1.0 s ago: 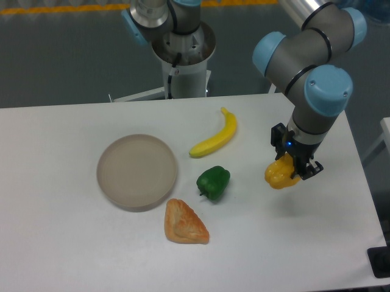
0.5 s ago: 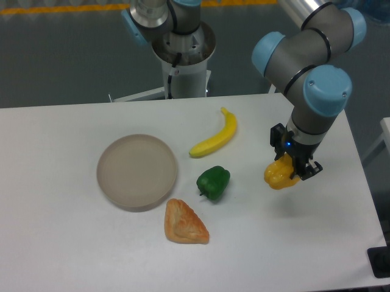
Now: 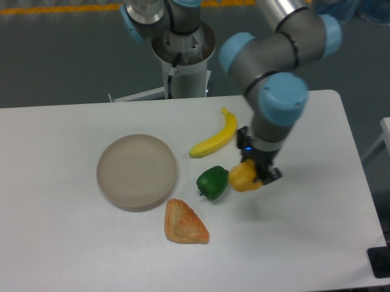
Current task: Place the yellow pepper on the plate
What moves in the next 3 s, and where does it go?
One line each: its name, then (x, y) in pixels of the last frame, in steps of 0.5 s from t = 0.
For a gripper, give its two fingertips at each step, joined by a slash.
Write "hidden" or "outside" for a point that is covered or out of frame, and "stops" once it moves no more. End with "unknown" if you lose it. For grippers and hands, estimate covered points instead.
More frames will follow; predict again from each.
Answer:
yellow pepper: (246, 176) (173, 176) (143, 169) (133, 165) (134, 161) stops
gripper: (253, 173)/(248, 166) (180, 173)/(176, 166) (142, 165)/(138, 157) (141, 171)/(128, 148) (150, 181)/(134, 153) (217, 181)/(197, 156) (269, 173)/(245, 149)

